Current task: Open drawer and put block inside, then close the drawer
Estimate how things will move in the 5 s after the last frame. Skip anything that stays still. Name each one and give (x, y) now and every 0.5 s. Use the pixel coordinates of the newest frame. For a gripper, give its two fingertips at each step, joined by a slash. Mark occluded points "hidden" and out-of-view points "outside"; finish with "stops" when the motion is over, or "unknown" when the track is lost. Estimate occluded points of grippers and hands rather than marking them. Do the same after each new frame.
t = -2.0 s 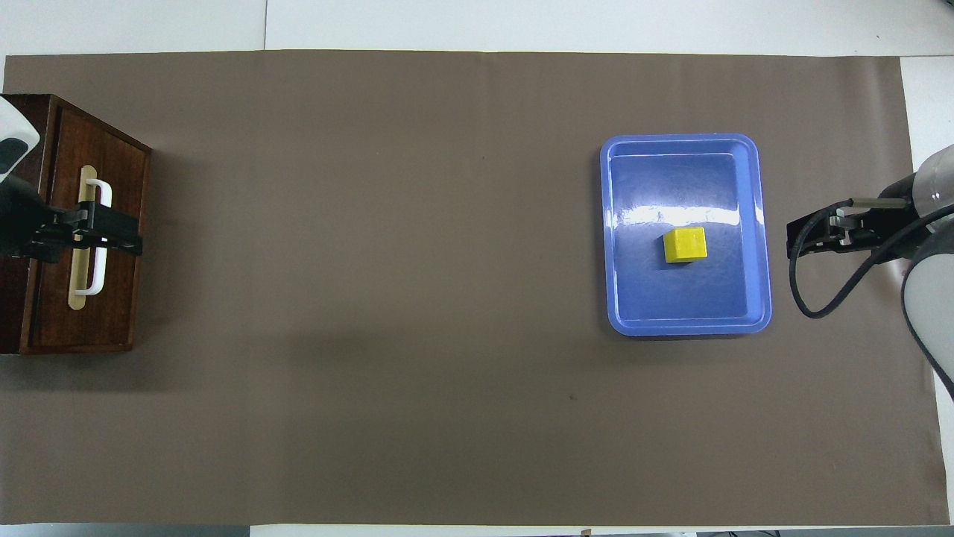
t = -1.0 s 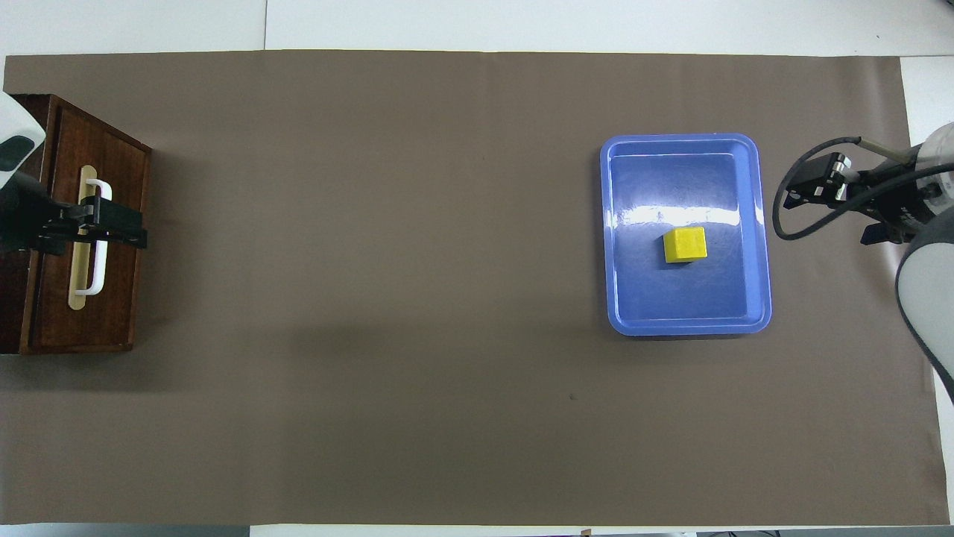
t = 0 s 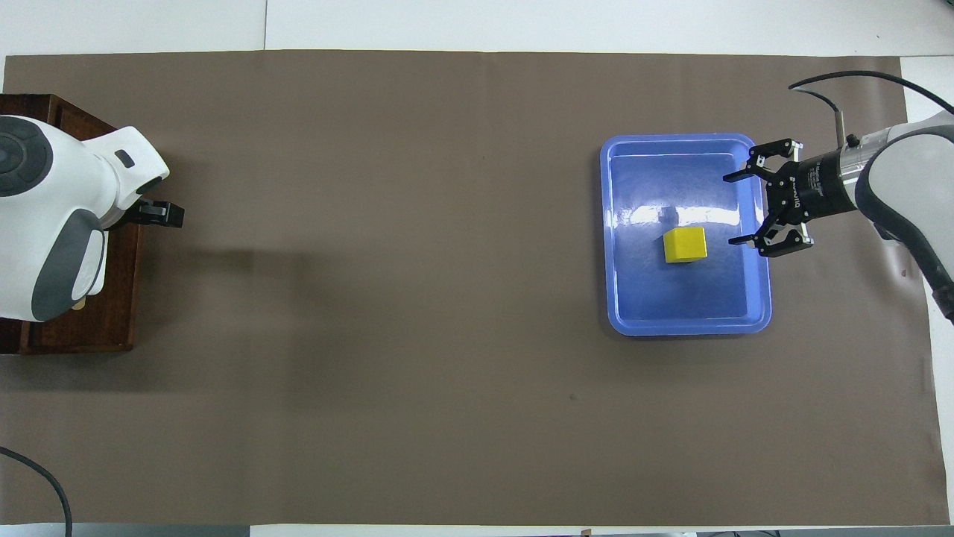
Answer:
yellow block: (684, 245) (684, 245) (684, 245) (684, 245) (684, 245) (683, 241) (680, 235) (650, 213) (550, 175) (458, 194) (420, 204)
wooden drawer with white handle: (54, 230) (55, 230) (80, 230) (115, 230) stops
robot's left gripper: (164, 217)/(96, 208) (167, 225)/(101, 212) (224, 216)/(161, 208) (273, 216)/(212, 214) (268, 217)/(206, 216) (252, 193)/(182, 205) (232, 183)/(168, 226) (227, 176)/(178, 235) (220, 172)/(183, 240) (286, 170)/(277, 239) (356, 147)/(364, 212)
robot's right gripper: (730, 239)/(724, 182) (714, 256)/(708, 203) (701, 264)/(695, 213) (695, 266)/(691, 216) (693, 266)/(690, 218) (687, 258)/(685, 226) (684, 256)/(682, 227) (663, 204)/(662, 171) (561, 191)/(559, 157) (467, 214)/(465, 179) (433, 222)/(431, 186)

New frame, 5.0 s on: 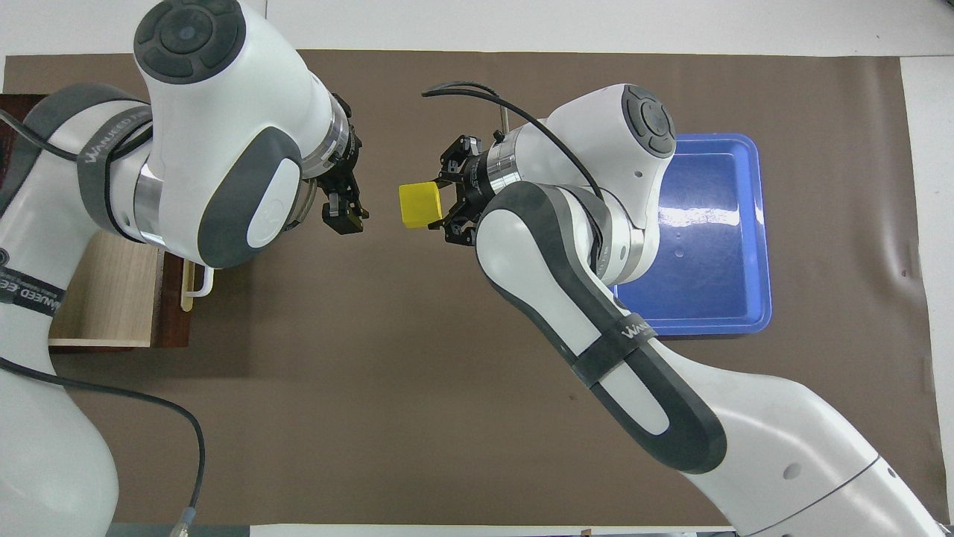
yellow block: (420, 204) (420, 201) (420, 203) (420, 204) (419, 204) (418, 204) (368, 197) (317, 191) (148, 197) (99, 212) (120, 231)
robot's left gripper: (353, 147)/(360, 212) (399, 171)/(406, 235) (407, 178)/(414, 240) (408, 185)/(413, 221) (407, 185)/(412, 221) (407, 184)/(412, 221) (397, 186)/(402, 222) (280, 166)/(280, 206) (136, 174)/(125, 214) (92, 191)/(80, 228) (117, 212)/(106, 246)
robot's right gripper: (433, 223)/(431, 187) (433, 220)/(432, 184) (434, 219)/(432, 183) (432, 221)/(430, 186) (431, 221)/(429, 186) (431, 221)/(429, 185) (450, 215)/(451, 157) (556, 197)/(546, 136) (730, 238)/(679, 188) (867, 271)/(785, 258) (887, 257)/(805, 253)

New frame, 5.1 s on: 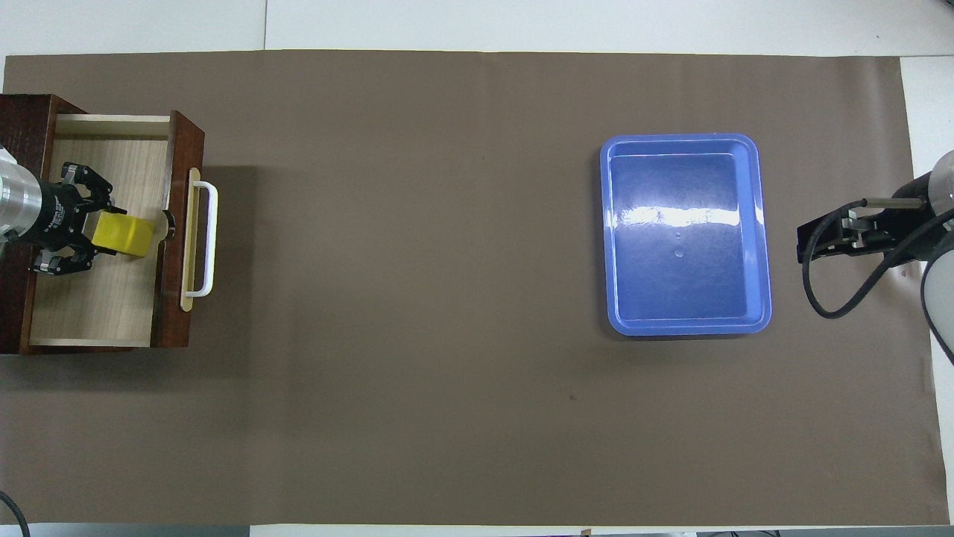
yellow block: (124, 234) (126, 234) (130, 237) (125, 237) (100, 233) (76, 231) hidden hidden hidden hidden hidden
wooden drawer with white handle: (115, 230) (115, 230) (115, 230) (115, 230) (109, 230) (87, 230) (56, 230) stops
robot's left gripper: (117, 212)/(108, 246) (114, 202)/(105, 249) (151, 168)/(145, 234) (201, 197)/(191, 258) (181, 194)/(172, 255) (116, 188)/(111, 251) (70, 190)/(64, 252) (64, 191)/(56, 253) (85, 195)/(51, 256) (130, 241)/(55, 274) (140, 245)/(60, 261)
robot's right gripper: (886, 257)/(804, 253) (881, 257)/(799, 254) (882, 257)/(800, 254) (882, 257)/(800, 254) (882, 257)/(800, 254) (882, 257)/(800, 254) (882, 257)/(800, 254) (880, 236)/(799, 233) stops

